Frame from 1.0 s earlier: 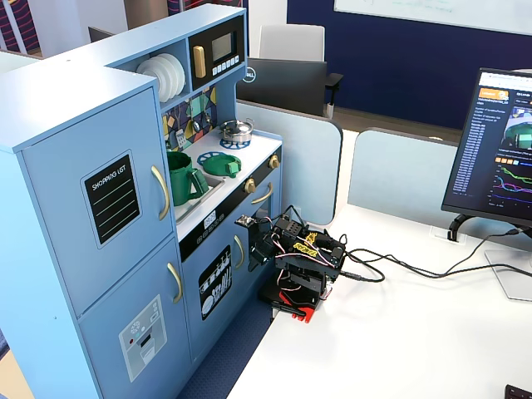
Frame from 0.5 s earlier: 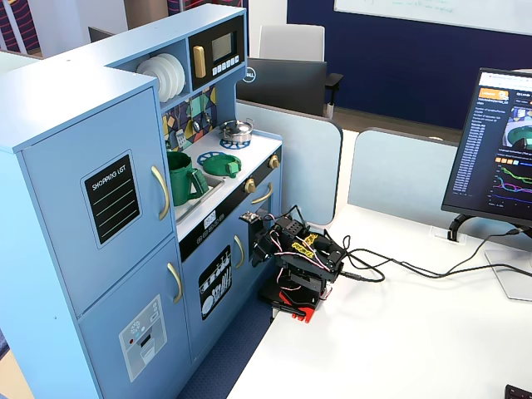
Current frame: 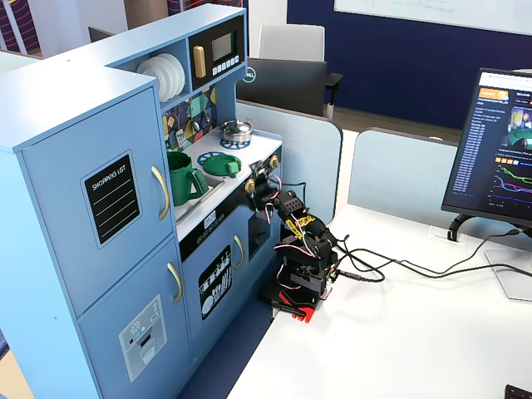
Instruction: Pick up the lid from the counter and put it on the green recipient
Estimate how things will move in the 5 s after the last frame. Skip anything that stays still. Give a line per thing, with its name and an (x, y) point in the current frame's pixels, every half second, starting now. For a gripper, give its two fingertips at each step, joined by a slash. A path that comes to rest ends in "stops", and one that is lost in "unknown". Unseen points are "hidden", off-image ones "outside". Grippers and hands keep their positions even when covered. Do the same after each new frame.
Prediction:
green lid: (221, 165) (221, 165) (221, 165) (219, 166) (214, 162) (197, 140) (182, 141) (177, 150) (176, 156) stops
black robot gripper: (254, 212)/(253, 209) (224, 174)/(225, 170) (219, 169)/(230, 162) (222, 168)/(230, 163) (219, 163)/(225, 159) (203, 141)/(209, 137) (188, 142)/(194, 138) (181, 149)/(187, 146) (177, 156)/(185, 150) (174, 162)/(187, 150) (201, 178)/(214, 165)

